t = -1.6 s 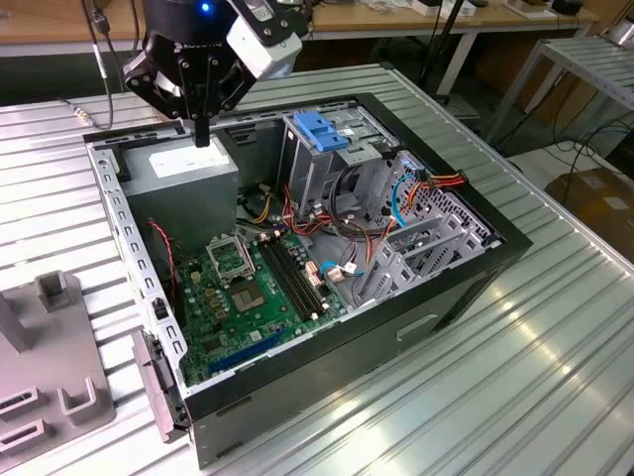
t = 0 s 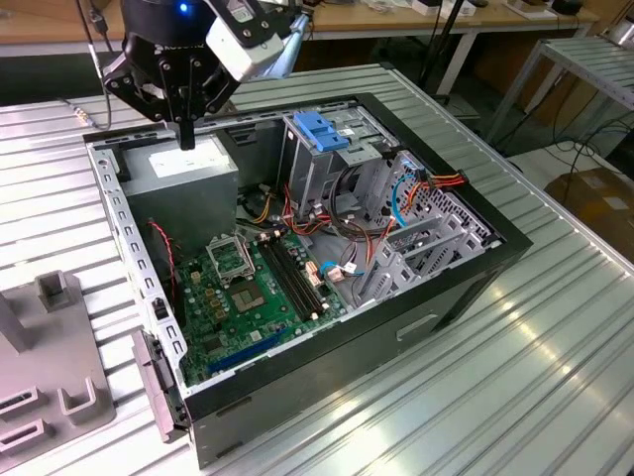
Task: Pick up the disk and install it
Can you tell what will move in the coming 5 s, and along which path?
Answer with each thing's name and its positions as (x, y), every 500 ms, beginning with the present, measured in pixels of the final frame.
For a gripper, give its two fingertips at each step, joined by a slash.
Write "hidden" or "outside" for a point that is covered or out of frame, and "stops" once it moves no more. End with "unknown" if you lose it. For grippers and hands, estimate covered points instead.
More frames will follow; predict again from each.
gripper: (187, 147)/(187, 148) (180, 149)/(180, 149) (173, 151)/(173, 151) (165, 152)/(165, 152) (159, 154)/(159, 154) (152, 156)/(151, 156) (147, 157)/(146, 157) (141, 158)/(140, 158) (136, 159)/(135, 159) (130, 161)/(129, 161) (123, 162)/(123, 162)

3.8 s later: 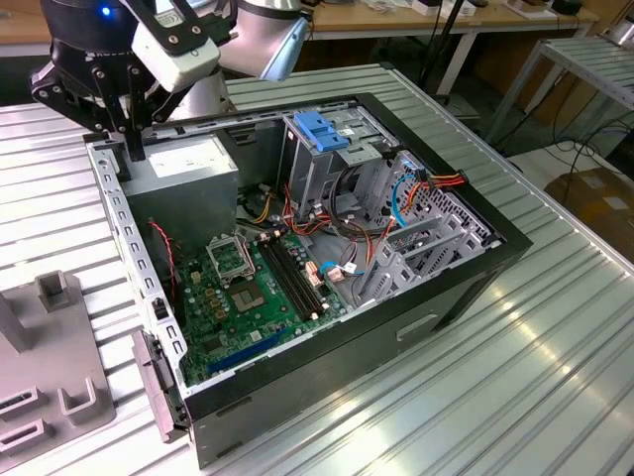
gripper: (138, 159)/(138, 159) (132, 160)/(132, 160) (125, 162)/(125, 162) (120, 163)/(120, 163) (114, 164)/(114, 164) (106, 166)/(105, 166) (99, 168)/(99, 168) (91, 170)/(90, 170) (85, 171)/(85, 171) (79, 173)/(79, 173) (74, 174)/(74, 174)

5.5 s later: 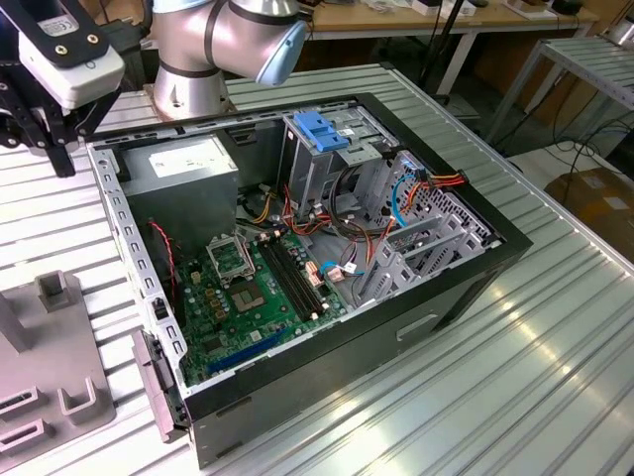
gripper: (69, 175)/(69, 175) (65, 176)/(64, 176) (59, 178)/(59, 178) (54, 179)/(54, 179) (49, 180)/(49, 180) (44, 181)/(44, 181) (39, 182)/(39, 182) (33, 184)/(33, 184) (29, 185)/(29, 185) (22, 186)/(21, 186) (17, 188)/(17, 188)

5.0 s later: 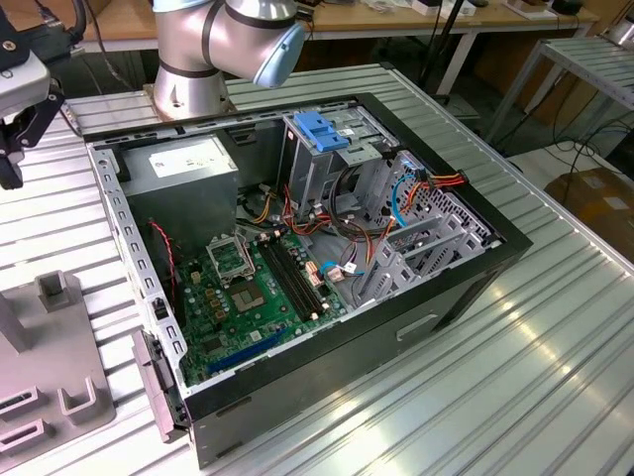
gripper: (17, 188)/(17, 188) (14, 189)/(14, 189) (10, 190)/(10, 190) (5, 191)/(5, 191) (1, 192)/(0, 192) outside outside outside outside outside outside

